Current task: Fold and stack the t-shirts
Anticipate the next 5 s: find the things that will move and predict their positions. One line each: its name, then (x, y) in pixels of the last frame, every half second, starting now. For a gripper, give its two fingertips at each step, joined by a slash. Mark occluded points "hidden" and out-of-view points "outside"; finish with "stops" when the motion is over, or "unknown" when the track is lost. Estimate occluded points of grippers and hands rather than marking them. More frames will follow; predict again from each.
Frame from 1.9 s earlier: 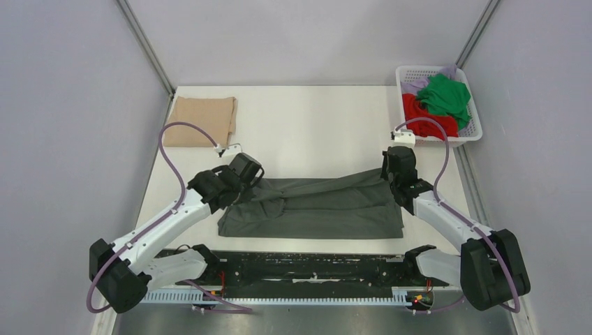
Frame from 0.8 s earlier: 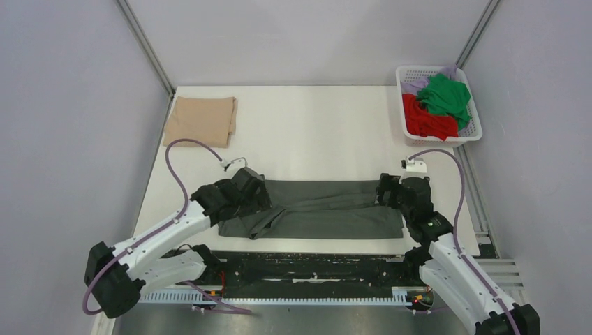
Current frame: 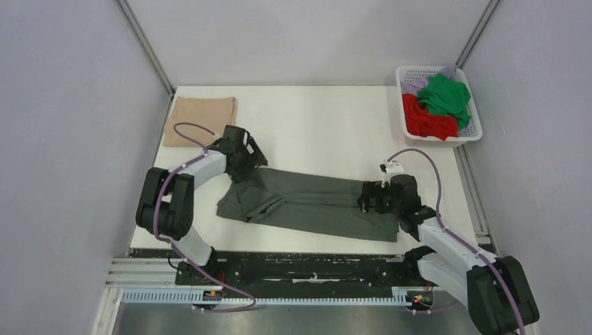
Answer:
dark grey t-shirt: (309, 204) (308, 202) (311, 199) (315, 192) (314, 177) (312, 175) (312, 174) (312, 174) (312, 174) (310, 177) (309, 179)
robot's left gripper: (246, 177)/(266, 164) (243, 168)/(263, 155) (256, 199)/(277, 188) (276, 166)/(292, 150) (300, 122)/(315, 108) (306, 116)/(320, 103) (294, 108)/(314, 98) (296, 118)/(317, 112) (309, 142)/(330, 138) (298, 148)/(320, 146) (286, 141)/(309, 138)
robot's right gripper: (358, 200)/(382, 198) (363, 203)/(386, 200) (348, 199)/(368, 192) (339, 213)/(356, 203) (315, 242)/(325, 226) (306, 239)/(315, 219) (317, 214)/(334, 198) (338, 203)/(362, 194) (342, 206)/(366, 199) stops

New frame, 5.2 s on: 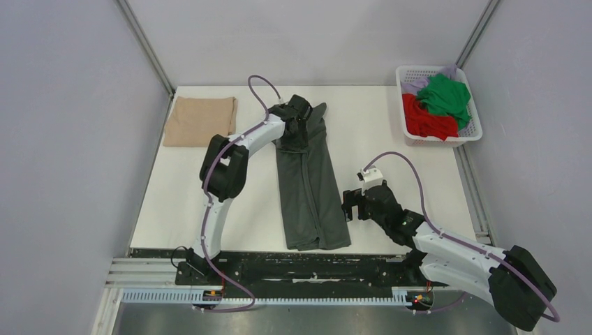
robot's left gripper: (287, 149)/(303, 147) (286, 152)/(298, 150) (286, 151)/(298, 149) (287, 139)/(309, 136) (280, 105)/(301, 97) (286, 112)/(303, 101) (286, 113)/(302, 102) (286, 113)/(302, 102) (286, 112)/(302, 101) (280, 103)/(299, 92) (279, 176)/(304, 173)
robot's right gripper: (342, 206)/(366, 198) (342, 207)/(366, 199) (342, 206)/(366, 199) (342, 204)/(365, 196) (315, 127)/(337, 123) (302, 109)/(315, 106) (313, 118)/(321, 115) (322, 112)/(323, 112) (324, 110)/(333, 107) (326, 101)/(350, 95) (341, 183)/(364, 177)

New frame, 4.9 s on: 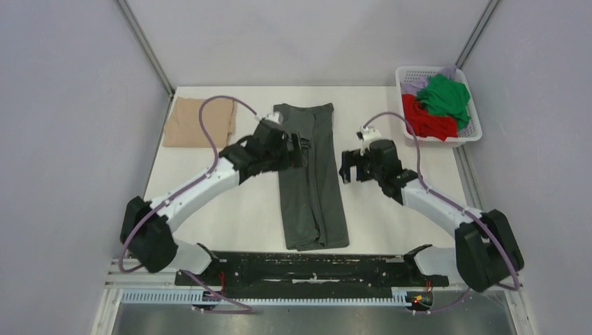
dark grey t-shirt: (310, 177) (310, 177) (310, 177) (310, 177) (309, 177) (308, 181) (307, 183) (305, 171) (304, 161) stops
robot's left gripper: (280, 164)/(305, 159) (276, 239)/(299, 240) (288, 245)/(306, 246) (296, 246)/(299, 246) (295, 247)/(295, 247) (290, 256)/(290, 256) (293, 249)/(293, 249) (288, 207)/(288, 207) (288, 177)/(288, 177) (285, 168)/(285, 168) (276, 164)/(289, 162)
robot's right gripper: (340, 171)/(363, 165) (340, 225)/(356, 218) (339, 236)/(348, 232) (339, 239)/(346, 235) (339, 244)/(344, 241) (344, 249)/(344, 248) (340, 241)/(340, 241) (330, 206)/(330, 206) (326, 173)/(327, 173) (328, 162)/(328, 162) (326, 157)/(327, 157)

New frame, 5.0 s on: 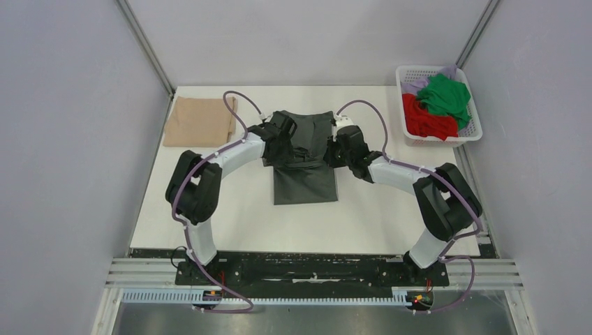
dark grey t-shirt: (304, 158) (304, 158) (304, 158) (304, 158) (304, 158) (304, 158) (304, 161) (302, 166) (301, 172) (298, 187) (299, 180)
robot's left gripper: (274, 163)/(290, 160) (263, 150)/(286, 143) (257, 193)/(280, 186) (264, 206)/(283, 200) (275, 201)/(284, 197) (275, 201)/(285, 197) (272, 203)/(281, 199) (279, 204)/(282, 203) (275, 215)/(275, 215) (266, 214)/(266, 214) (268, 190)/(268, 190)
robot's right gripper: (325, 157)/(327, 156) (317, 149)/(339, 145) (326, 191)/(346, 186) (328, 197)/(341, 195) (331, 196)/(336, 196) (333, 197)/(333, 197) (335, 199)/(335, 199) (335, 199)/(335, 199) (333, 206)/(334, 206) (326, 213)/(326, 213) (331, 191)/(331, 191)

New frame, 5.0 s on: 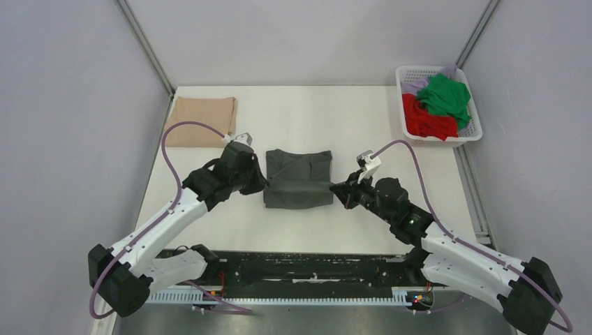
robot's left gripper: (267, 183)/(267, 183) (267, 156)/(267, 156) (267, 152)/(267, 152) (262, 153)/(274, 148) (262, 142)/(283, 133) (275, 151)/(293, 141) (274, 154)/(293, 144) (268, 153)/(288, 143) (274, 194)/(293, 183) (268, 193)/(288, 183) (260, 170)/(282, 162)
robot's right gripper: (331, 186)/(331, 186) (333, 161)/(333, 160) (330, 152)/(330, 152) (323, 150)/(332, 148) (312, 146)/(331, 141) (300, 148)/(315, 145) (304, 150)/(320, 150) (308, 148)/(325, 146) (309, 192)/(326, 189) (314, 182)/(332, 178) (334, 181)/(355, 179)

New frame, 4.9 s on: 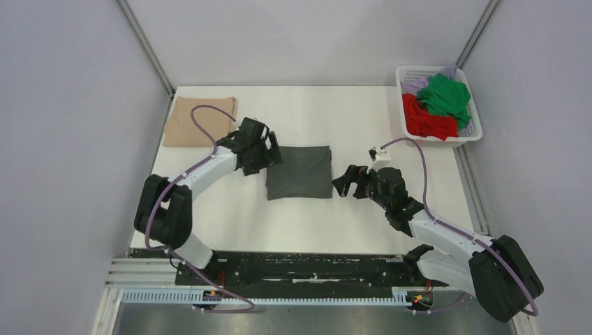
dark grey t-shirt: (300, 172) (298, 171) (291, 165) (257, 124) (228, 115) (217, 109) (208, 114) (201, 119) (196, 121) stops
robot's left gripper: (260, 170)/(282, 162) (266, 174)/(284, 170) (271, 159)/(271, 159) (241, 111)/(241, 111) (220, 99)/(220, 99) (211, 90)/(211, 90) (198, 94)/(198, 94) (191, 108)/(193, 108) (173, 111)/(195, 114) (167, 82)/(194, 76) (199, 108)/(221, 104)
robot's right gripper: (334, 181)/(355, 179) (340, 179)/(362, 177) (346, 178)/(370, 176) (351, 177)/(376, 176) (352, 180)/(377, 179) (353, 180)/(377, 180) (355, 180)/(380, 180) (357, 180)/(382, 180) (359, 182)/(385, 182) (363, 176)/(390, 177) (367, 178)/(393, 181)

